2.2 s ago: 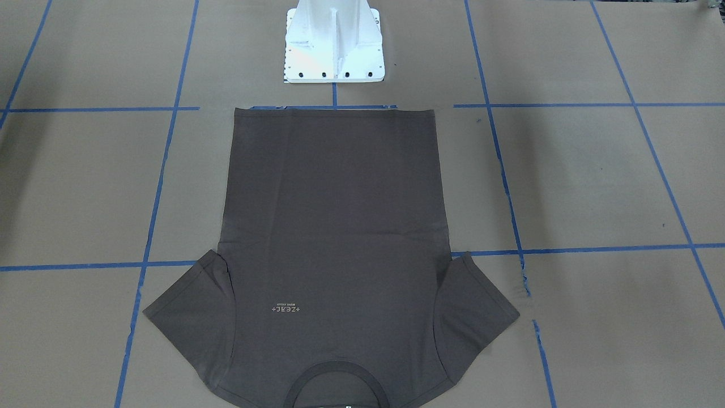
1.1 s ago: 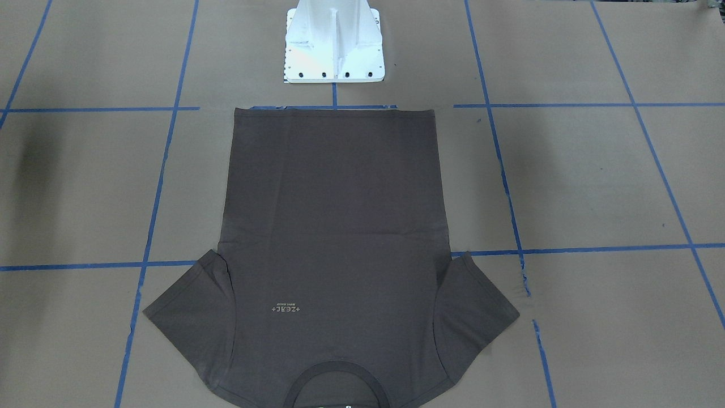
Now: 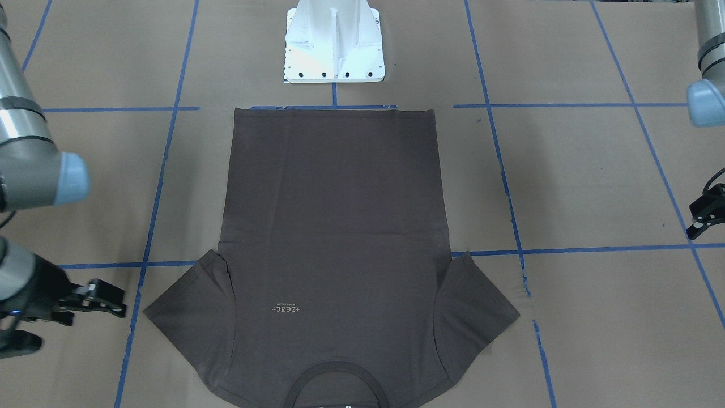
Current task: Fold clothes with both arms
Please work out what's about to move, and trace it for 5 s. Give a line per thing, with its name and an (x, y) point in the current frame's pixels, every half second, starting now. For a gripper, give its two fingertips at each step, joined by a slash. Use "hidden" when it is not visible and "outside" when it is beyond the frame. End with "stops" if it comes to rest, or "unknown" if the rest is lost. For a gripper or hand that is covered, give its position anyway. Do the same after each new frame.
robot's left gripper: outside/(689, 239) outside/(688, 239) outside/(688, 238) outside/(690, 238) outside/(692, 239) outside/(695, 239) outside/(696, 239) outside/(693, 243) (649, 270)/(601, 266) (535, 280)/(496, 286) (527, 301)/(489, 308)
robot's right gripper: (157, 314)/(112, 321) (176, 308)/(133, 313) (172, 306)/(132, 311) (168, 308)/(141, 311) (160, 311)/(159, 311) (201, 310)/(200, 310) (282, 308)/(281, 309) (305, 305)/(290, 308) (285, 292)/(240, 298) (235, 264)/(188, 267) (237, 262)/(190, 266)

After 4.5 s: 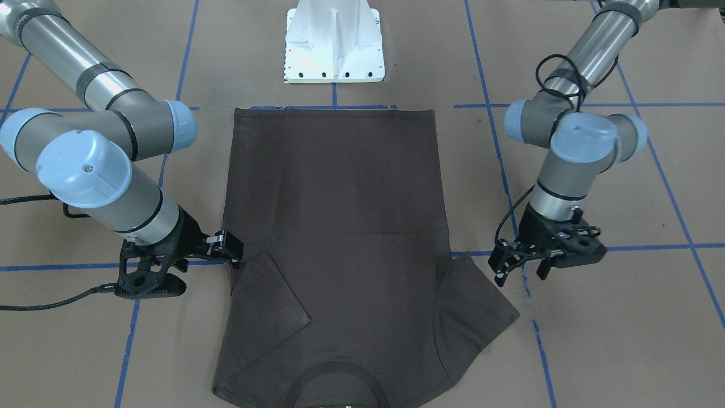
robot's left gripper: (535, 280)/(496, 286) (527, 300)/(489, 308) (529, 308)/(492, 315) (521, 312)/(495, 317) (519, 314)/(497, 318) (505, 317)/(504, 317) (473, 314)/(472, 315) (411, 311)/(410, 312) (394, 315)/(393, 315) (388, 314)/(387, 314) (393, 307)/(369, 313)

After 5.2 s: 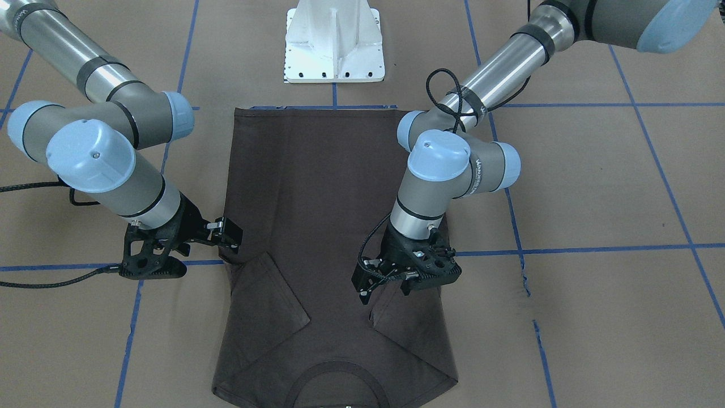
robot's left gripper: (400, 295)/(366, 301) (438, 246)/(397, 250) (455, 216)/(413, 216) (453, 213)/(411, 213) (453, 211)/(411, 211) (453, 208)/(411, 208) (453, 208)/(411, 208) (458, 207)/(416, 208) (464, 158)/(431, 163) (438, 122)/(411, 133) (435, 110)/(410, 123)
robot's right gripper: (235, 250)/(191, 252) (245, 195)/(205, 195) (246, 142)/(210, 139) (255, 126)/(221, 123) (256, 123)/(223, 120) (254, 120)/(229, 118) (245, 120)/(241, 119) (246, 116)/(245, 116) (253, 105)/(253, 105) stops

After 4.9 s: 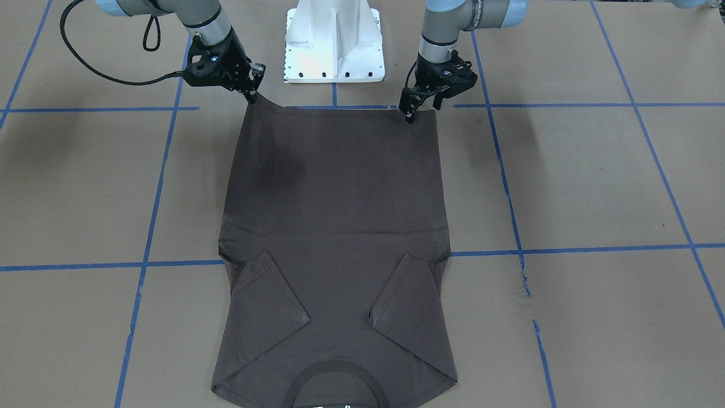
dark brown T-shirt: (335, 266) (335, 266) (335, 266) (335, 266) (336, 261) (340, 249) (335, 218) (329, 185) (330, 192) (333, 214) (334, 228)
robot's left gripper: (435, 111)/(409, 123) (441, 111)/(417, 123) (442, 112)/(420, 123) (435, 115)/(423, 121) (427, 114)/(427, 115) (429, 92)/(429, 92) (413, 51)/(413, 51) (402, 22)/(402, 22) (401, 38)/(401, 38) (423, 89)/(422, 89) (439, 155)/(438, 155)
robot's right gripper: (254, 102)/(254, 102) (255, 102)/(254, 102) (253, 104)/(252, 104) (251, 105)/(250, 105) (249, 106)/(248, 106) (242, 98)/(240, 98) (230, 52)/(229, 52) (228, 32)/(227, 32) (218, 71)/(217, 71) (217, 144)/(216, 144) (223, 204)/(222, 204)

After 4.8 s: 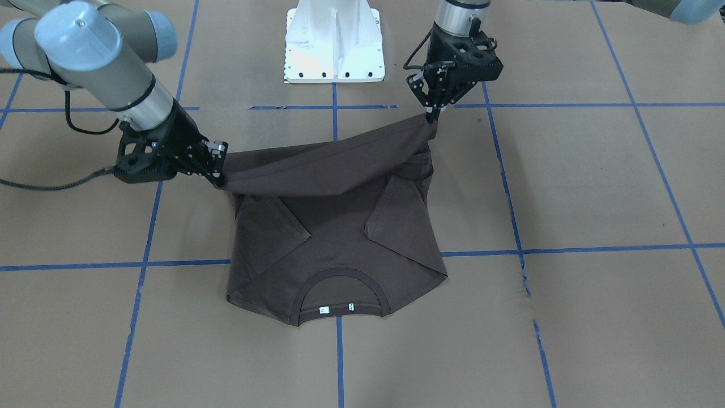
robot's left gripper: (431, 124)/(431, 124) (447, 190)/(446, 190) (468, 233)/(467, 233) (470, 251)/(469, 251) (462, 260)/(461, 260) (461, 261)/(460, 261) (472, 258)/(447, 263) (476, 252)/(435, 260) (470, 251)/(430, 260) stops
robot's right gripper: (221, 182)/(220, 182) (221, 227)/(220, 227) (218, 267)/(217, 267) (217, 279)/(216, 278) (224, 294)/(223, 294) (223, 297)/(222, 297) (237, 294)/(212, 292) (253, 239)/(213, 237) (248, 203)/(212, 201) (249, 195)/(213, 194) (244, 194)/(214, 193)

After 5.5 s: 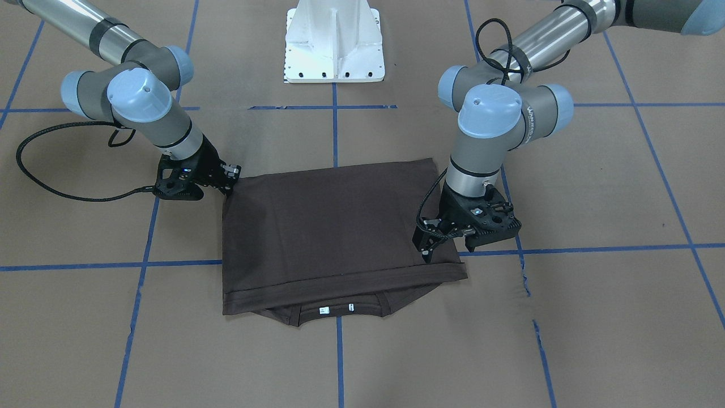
dark brown T-shirt: (334, 238) (311, 211) (292, 191) (277, 174) (263, 157) (259, 153) (259, 153) (259, 153) (263, 155) (286, 170) (309, 185)
robot's left gripper: (467, 251)/(427, 261) (466, 252)/(426, 261) (467, 252)/(427, 261) (454, 240)/(415, 248) (403, 164)/(370, 172) (380, 119)/(352, 130) (380, 122)/(354, 134) (381, 126)/(358, 137) (371, 134)/(368, 135) (373, 140)/(372, 140) (411, 195)/(410, 196)
robot's right gripper: (231, 193)/(228, 193) (217, 159)/(216, 159) (203, 81)/(203, 81) (212, 53)/(195, 56) (219, 79)/(184, 85) (213, 94)/(178, 100) (216, 99)/(180, 105) stops

